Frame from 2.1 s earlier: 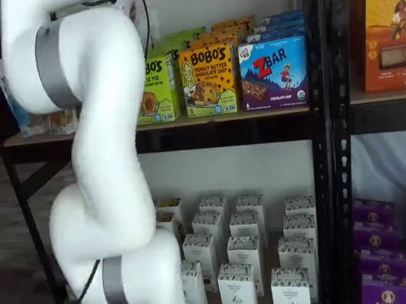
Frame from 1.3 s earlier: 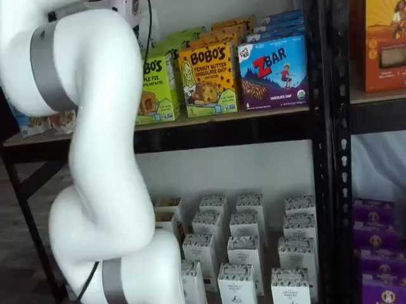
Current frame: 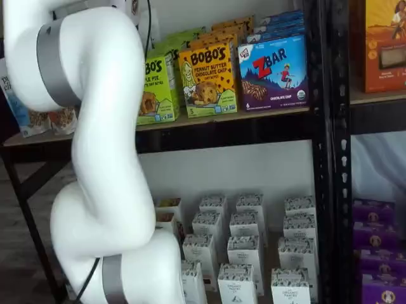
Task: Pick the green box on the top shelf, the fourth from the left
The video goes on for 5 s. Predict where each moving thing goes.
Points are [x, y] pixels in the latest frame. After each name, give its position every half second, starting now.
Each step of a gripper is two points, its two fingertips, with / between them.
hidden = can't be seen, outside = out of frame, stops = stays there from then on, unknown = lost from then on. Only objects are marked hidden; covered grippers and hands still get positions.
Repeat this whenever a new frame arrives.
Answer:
robot gripper: [123, 46]/[129, 41] [123, 46]/[129, 41] [123, 46]/[129, 41] [123, 47]/[129, 42] [126, 48]/[132, 43] [130, 48]/[136, 43] [133, 48]/[140, 43] [138, 49]/[144, 44] [141, 52]/[147, 47] [143, 56]/[150, 51] [145, 60]/[151, 55]

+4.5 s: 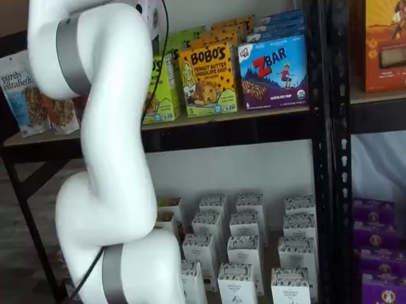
robot gripper: [143, 56]/[150, 51] [145, 60]/[151, 55] [145, 63]/[152, 58] [146, 64]/[152, 58] [146, 64]/[152, 59] [147, 64]/[151, 59] [147, 63]/[151, 59] [146, 62]/[150, 58] stops

